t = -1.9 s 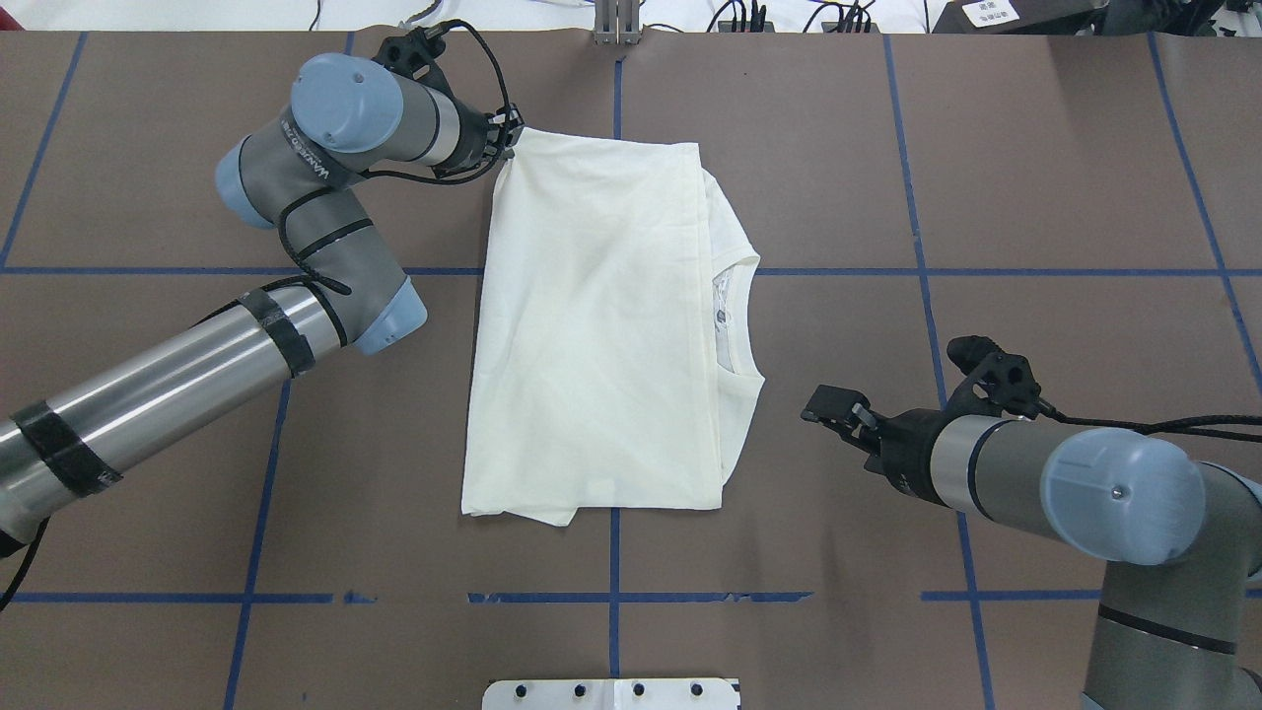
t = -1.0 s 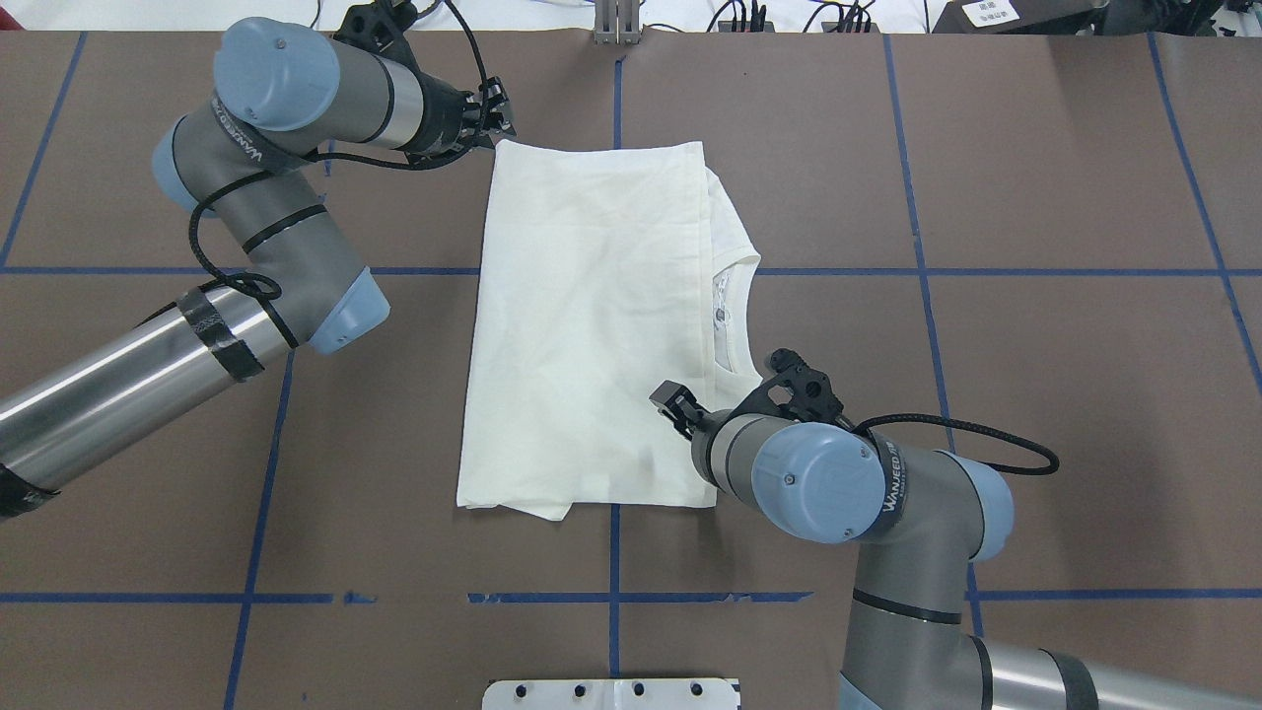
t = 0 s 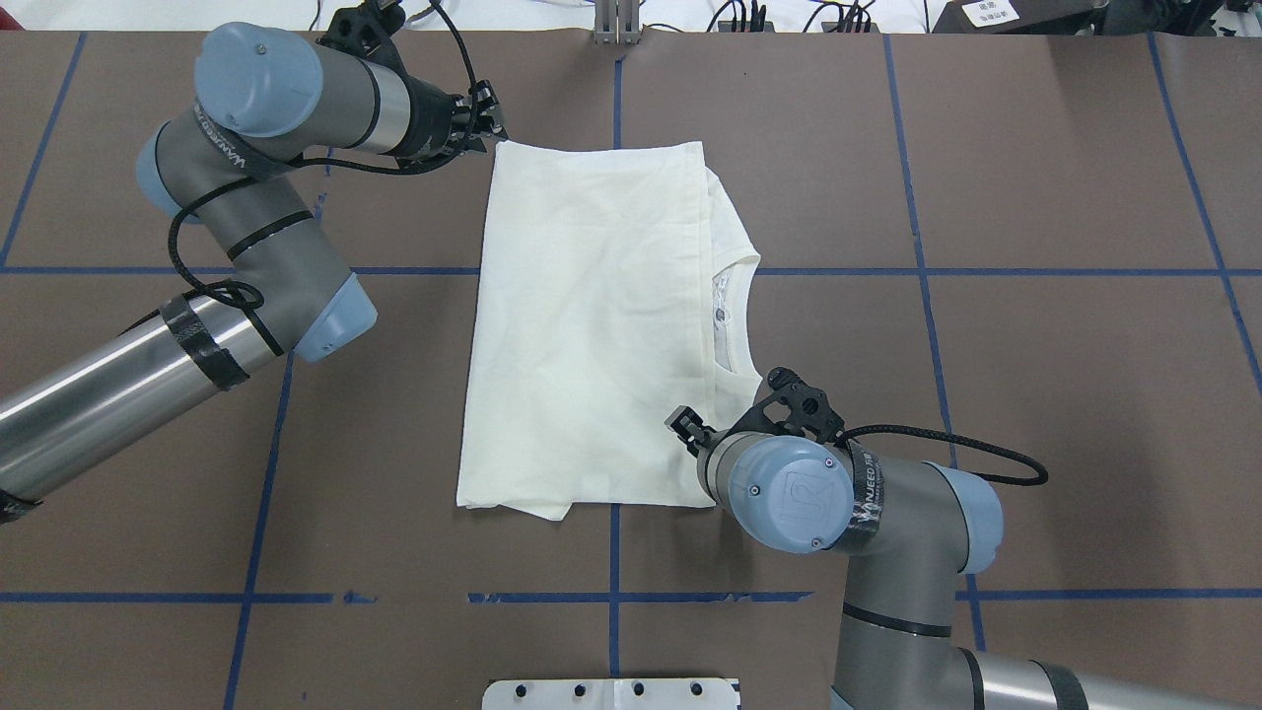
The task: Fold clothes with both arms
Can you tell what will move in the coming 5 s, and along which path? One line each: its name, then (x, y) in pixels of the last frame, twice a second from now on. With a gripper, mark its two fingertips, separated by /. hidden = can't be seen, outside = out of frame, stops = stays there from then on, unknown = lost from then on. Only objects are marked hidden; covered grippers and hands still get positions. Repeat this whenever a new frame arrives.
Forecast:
white T-shirt: (603, 327) (603, 327) (603, 327) (603, 327) (610, 332) (613, 335) (613, 335) (613, 335) (618, 345) (635, 352) (654, 358)
robot's left gripper: (485, 146)/(505, 133) (482, 147)/(501, 134) (482, 148)/(502, 135) (486, 152)/(506, 139) (484, 264)/(507, 249) (466, 425)/(496, 404) (471, 507)/(502, 483) (477, 518)/(498, 501) (487, 512)/(488, 511) (468, 531)/(469, 530) (514, 404)/(515, 403)
robot's right gripper: (687, 433)/(736, 480) (690, 447)/(731, 486) (702, 469)/(714, 481) (704, 464)/(706, 467) (719, 467)/(722, 470) (726, 468)/(729, 471) (728, 467)/(730, 469) (727, 467)/(729, 470) (721, 473)/(724, 475) (739, 528)/(742, 530) (768, 442)/(771, 445)

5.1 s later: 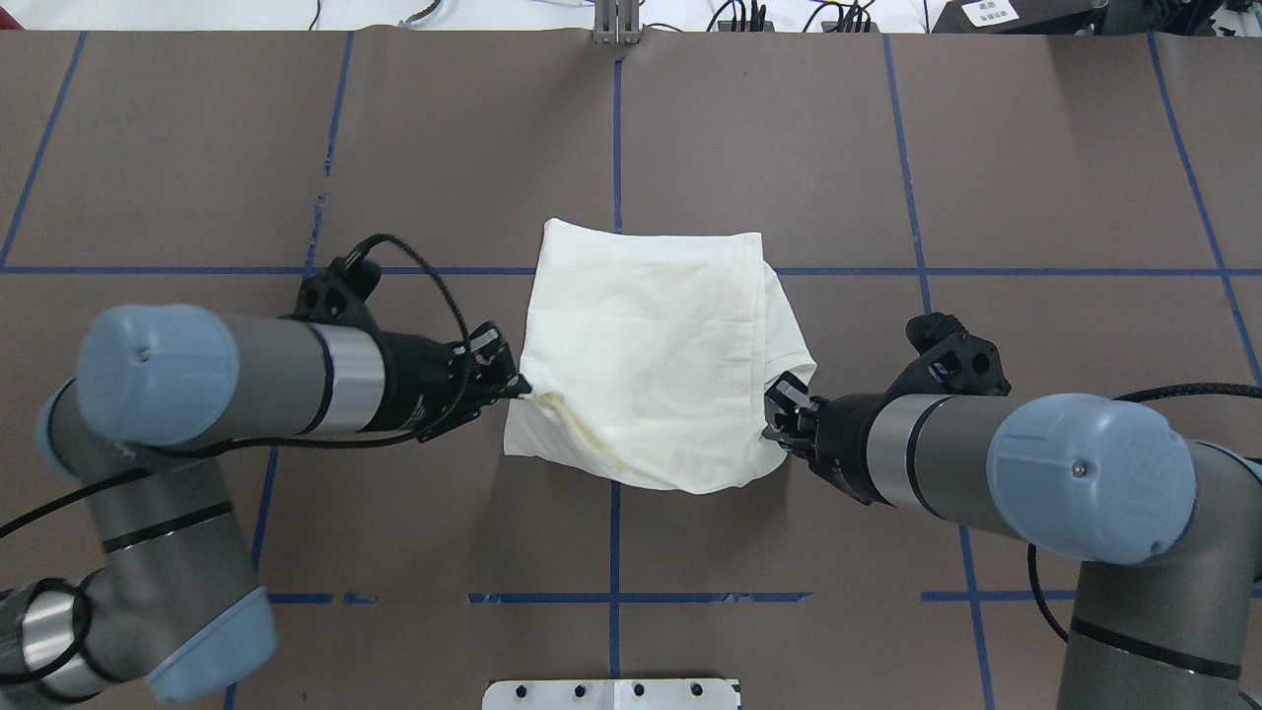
white T-shirt: (657, 359) (665, 330) (669, 321) (669, 312) (670, 303) stops
robot's left gripper: (527, 380)/(528, 379) (554, 251)/(555, 250) (554, 243)/(555, 242) (557, 242)/(558, 241) (546, 213)/(548, 212) (490, 205)/(507, 194) (535, 274)/(536, 274) (564, 330)/(564, 330) (550, 383)/(550, 383) (544, 416)/(544, 416) (576, 385)/(577, 385)
robot's right gripper: (770, 427)/(773, 430) (768, 308)/(770, 311) (755, 255)/(758, 258) (746, 235)/(749, 238) (740, 225)/(742, 228) (743, 221)/(745, 223) (743, 219)/(745, 221) (743, 218)/(745, 221) (745, 219)/(747, 222) (748, 220)/(750, 223) (757, 218)/(759, 220)

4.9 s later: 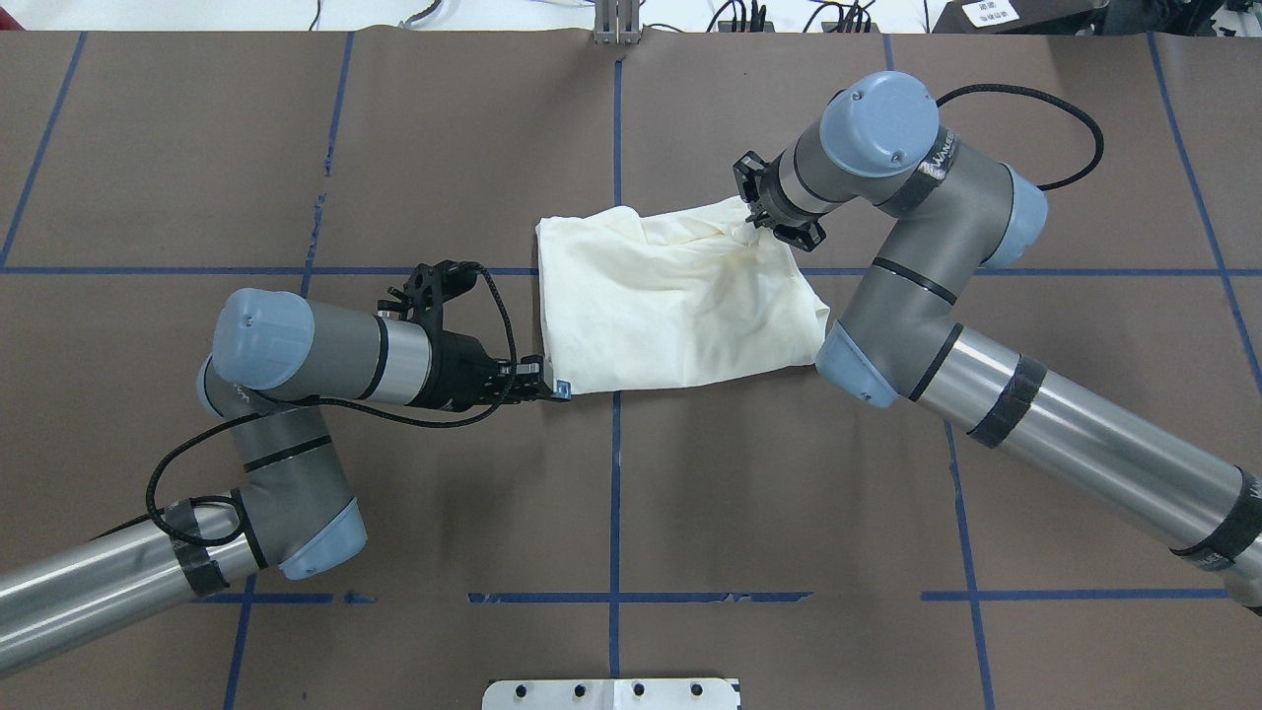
robot's left gripper: (570, 393)/(570, 393) (606, 348)/(606, 348) (609, 341)/(609, 341) (579, 334)/(579, 334) (528, 312)/(528, 312) (399, 236)/(399, 236) (203, 138)/(203, 138) (3, 48)/(3, 48) outside outside outside
robot's right gripper: (754, 219)/(756, 222) (792, 158)/(825, 180) (802, 128)/(862, 166) (802, 126)/(862, 164) (817, 116)/(877, 156) (932, 100)/(994, 139) (1066, 119)/(1135, 142) (1202, 118)/outside (1260, 135)/outside outside outside

